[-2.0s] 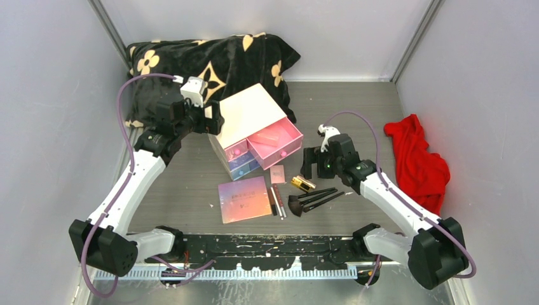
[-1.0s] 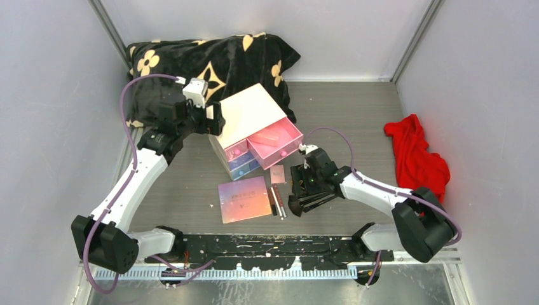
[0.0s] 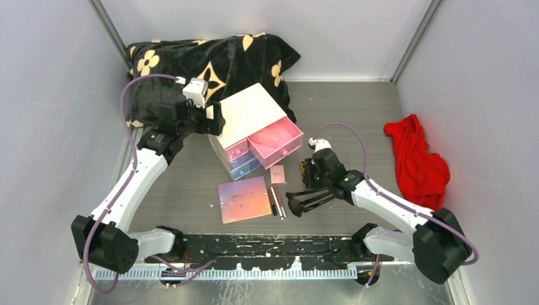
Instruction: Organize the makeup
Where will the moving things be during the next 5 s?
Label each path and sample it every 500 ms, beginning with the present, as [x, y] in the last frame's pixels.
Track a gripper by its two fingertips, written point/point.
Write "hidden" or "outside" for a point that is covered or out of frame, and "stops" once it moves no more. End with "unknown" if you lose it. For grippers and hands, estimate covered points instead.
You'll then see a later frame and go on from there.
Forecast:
gold and black lipstick: [304, 170] [297, 148] [291, 126] [285, 121] [284, 123] [284, 123] [284, 132] stops
robot's right gripper: [305, 180]/[310, 179] [313, 156]/[319, 155] [296, 134]/[302, 132] [287, 136]/[292, 134] [286, 137]/[291, 135] [286, 137]/[291, 135] [285, 137]/[295, 134] [305, 134]/[319, 131] [313, 170]/[325, 168] [308, 172]/[320, 171] [305, 172]/[316, 172]

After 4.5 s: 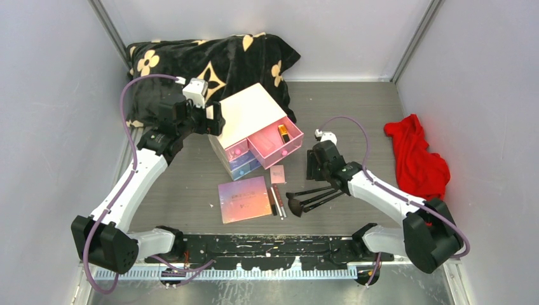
slim rose-gold lipstick tube: hidden hidden hidden hidden hidden [291, 122] [289, 124] [281, 130] [273, 142] stops
robot's right gripper: [308, 172]/[320, 171] [305, 173]/[316, 173] [306, 170]/[314, 170] [313, 167]/[318, 167] [311, 116]/[317, 116] [290, 129]/[295, 128] [289, 135]/[294, 133] [282, 136]/[288, 134] [282, 134]/[290, 132] [295, 132]/[301, 130] [297, 151]/[302, 149]

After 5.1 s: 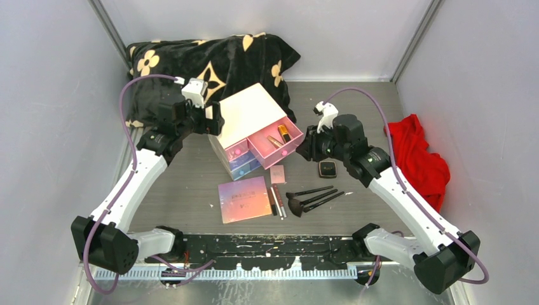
wide pink drawer: [275, 142] [272, 141] [266, 139] [264, 136] [262, 134] [259, 130] [255, 124] [252, 119] stops
gold and black lipstick: [284, 133] [282, 132] [278, 129] [276, 127] [277, 126] [274, 122] [271, 117] hidden hidden hidden hidden
slim rose-gold lipstick tube: [275, 142] [272, 140] [268, 138] [266, 136] [265, 133] [262, 130] [259, 125] hidden hidden hidden hidden
robot's left gripper: [198, 114]/[223, 119] [198, 114]/[223, 119] [198, 113]/[223, 118] [200, 111]/[219, 113] [216, 110]/[217, 111] [217, 111]/[217, 111] [216, 114]/[217, 114] [215, 114]/[216, 114] [214, 114]/[216, 115] [209, 112]/[221, 114] [209, 110]/[223, 113]
robot's right gripper: [296, 150]/[301, 148] [287, 148]/[291, 147] [281, 146]/[284, 145] [277, 143]/[281, 141] [276, 142]/[280, 140] [271, 139]/[274, 138] [263, 129]/[267, 127] [251, 127]/[255, 125] [259, 128]/[266, 124] [271, 141]/[286, 134] [244, 152]/[255, 143]

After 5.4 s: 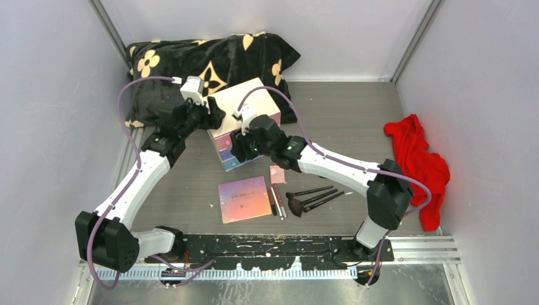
robot's right gripper: [232, 152]/[242, 145] [220, 145]/[231, 138] [227, 145]/[231, 143] [237, 149]/[245, 144] [230, 146]/[240, 140] [223, 142]/[234, 136] [227, 141]/[231, 139] [235, 144]/[236, 143] [230, 146]/[242, 138] [223, 145]/[234, 137] [228, 144]/[230, 142]

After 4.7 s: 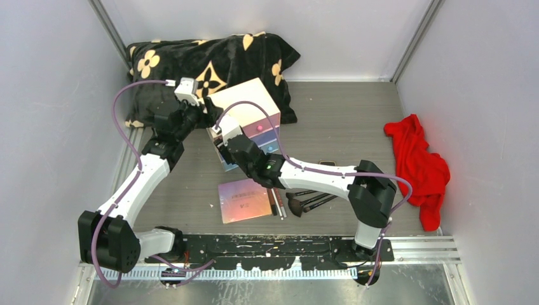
robot's right gripper: [223, 146]/[234, 139] [229, 144]/[230, 143] [231, 146]/[240, 139] [230, 145]/[250, 130] [227, 153]/[239, 142] [219, 148]/[231, 138] [226, 143]/[229, 140] [228, 142]/[229, 141] [222, 154]/[227, 150] [223, 141]/[228, 138] [219, 140]/[224, 137]

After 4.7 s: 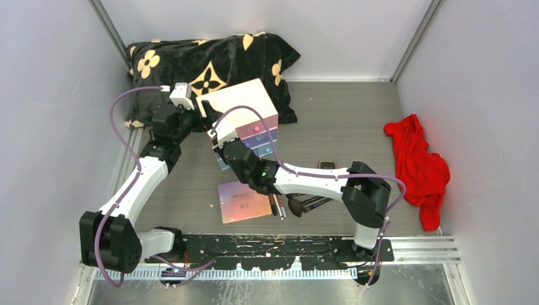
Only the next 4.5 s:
robot's right gripper: [221, 141]/[226, 138] [220, 139]/[224, 137] [219, 140]/[223, 138] [233, 153]/[233, 153] [219, 145]/[227, 140] [217, 145]/[224, 140] [221, 140]/[222, 139] [227, 146]/[227, 146] [231, 149]/[233, 147] [230, 146]/[234, 144]

